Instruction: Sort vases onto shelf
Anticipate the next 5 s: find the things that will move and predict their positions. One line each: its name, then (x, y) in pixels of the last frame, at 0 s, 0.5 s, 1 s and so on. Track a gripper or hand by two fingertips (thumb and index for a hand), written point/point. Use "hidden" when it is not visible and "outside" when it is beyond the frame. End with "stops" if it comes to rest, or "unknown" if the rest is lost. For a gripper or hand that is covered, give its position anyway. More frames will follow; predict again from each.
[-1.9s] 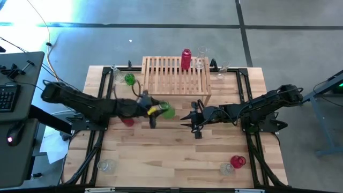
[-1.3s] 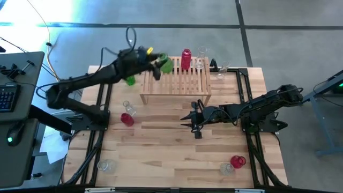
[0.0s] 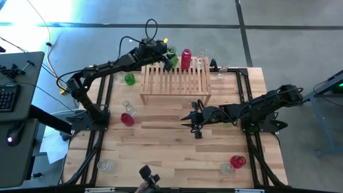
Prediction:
light green glass vase: (172, 57) (170, 65) (169, 72) (167, 80) (182, 85) (188, 88) (188, 88) (182, 84) stops
robot's left gripper: (170, 50)/(174, 54) (170, 51)/(174, 56) (163, 53)/(167, 59) (161, 64)/(162, 67) (162, 72)/(162, 72) (163, 74)/(163, 74) (165, 77)/(165, 77) (164, 82)/(164, 82) (164, 82)/(164, 83) (162, 80)/(162, 80) (162, 80)/(162, 81)
robot's right gripper: (181, 124)/(181, 121) (181, 124)/(181, 121) (181, 124)/(181, 121) (181, 124)/(181, 121) (180, 115)/(180, 111) (180, 113)/(181, 109) (182, 113)/(183, 109) (188, 110)/(188, 107) (192, 94)/(194, 88) (189, 86)/(190, 75) (189, 85)/(189, 77)

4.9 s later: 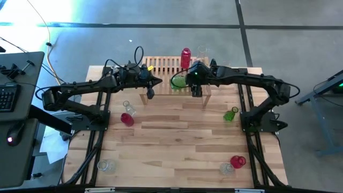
light green glass vase: (182, 81) (182, 81) (183, 84) (178, 113) (180, 117) (180, 116) (180, 117) hidden hidden hidden hidden
robot's left gripper: (162, 80)/(162, 80) (163, 81)/(163, 82) (157, 78)/(157, 78) (157, 89)/(157, 89) (159, 101)/(159, 101) (162, 117)/(162, 117) (162, 126)/(162, 126) (165, 128)/(165, 128) (180, 130)/(180, 134) (186, 124)/(186, 132) (186, 120)/(186, 128)
robot's right gripper: (189, 85)/(189, 76) (189, 84)/(190, 80) (191, 85)/(191, 80) (184, 121)/(184, 116) (185, 122)/(186, 118) (185, 124)/(186, 120) (184, 126)/(186, 119) (187, 126)/(188, 119) (203, 124)/(203, 124) stops

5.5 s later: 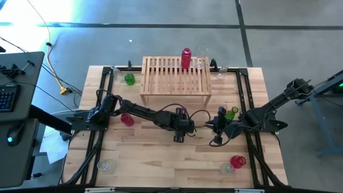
light green glass vase: hidden (175, 121) (173, 122) (170, 124) (171, 127) (164, 100) (162, 71) (168, 62) (172, 62) stops
robot's left gripper: (185, 120)/(185, 128) (186, 115)/(186, 123) (183, 120)/(183, 127) (181, 123)/(180, 128) (188, 123)/(187, 129) (172, 94)/(175, 100) (166, 57)/(168, 63) (174, 53)/(175, 58) (177, 53)/(178, 58) stops
robot's right gripper: (205, 125)/(205, 124) (205, 125)/(205, 124) (205, 126)/(205, 124) (205, 126)/(205, 124) (204, 126)/(205, 124) (201, 125)/(201, 124) (194, 107)/(195, 106) (193, 92)/(194, 91) (194, 87)/(194, 85) stops

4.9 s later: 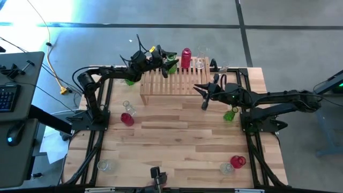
operator's hand: (166, 185)/(153, 183) (164, 184)/(151, 182) (162, 184)/(150, 181) (159, 185)/(148, 180) (151, 187)/(142, 181) (143, 189)/(131, 183) outside outside outside outside outside
robot's left gripper: (177, 54)/(179, 60) (176, 54)/(177, 61) (175, 56)/(176, 63) (174, 54)/(176, 63) (170, 55)/(172, 64) (161, 57)/(164, 65) (169, 78)/(169, 81) (169, 71)/(169, 71) (169, 71)/(169, 71) (174, 72)/(174, 72) (173, 69)/(173, 69)

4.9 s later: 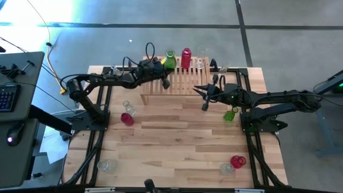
clear glass vase: (118, 74) (118, 74) hidden hidden hidden hidden (118, 74) (118, 74) (118, 74) (117, 71) (118, 65)
robot's left gripper: (174, 69)/(174, 69) (172, 68)/(172, 68) (165, 72)/(165, 72) (147, 76)/(147, 76) (124, 74)/(125, 75) (116, 70)/(118, 74) (113, 67)/(117, 71) (114, 67)/(115, 69) (114, 69)/(114, 69) (112, 67)/(112, 67) (109, 57)/(109, 57)
robot's right gripper: (193, 88)/(194, 87) (193, 88)/(194, 87) (193, 89)/(194, 87) (192, 93)/(192, 91) (191, 93)/(192, 90) (191, 99)/(191, 96) stops

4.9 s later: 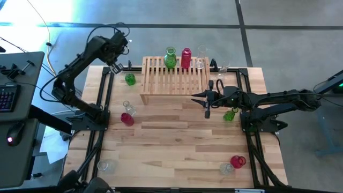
clear glass vase: (116, 66) (128, 60) (139, 56) (144, 58) (150, 60) (152, 60) stops
robot's left gripper: (109, 60)/(109, 60) (114, 49)/(114, 49) (133, 51)/(133, 51) (146, 55)/(146, 56) (146, 54)/(146, 54) (147, 53)/(146, 54) (147, 50)/(146, 53) (150, 47)/(150, 51) (139, 67)/(139, 67) (145, 68)/(145, 68) (148, 66)/(148, 66)

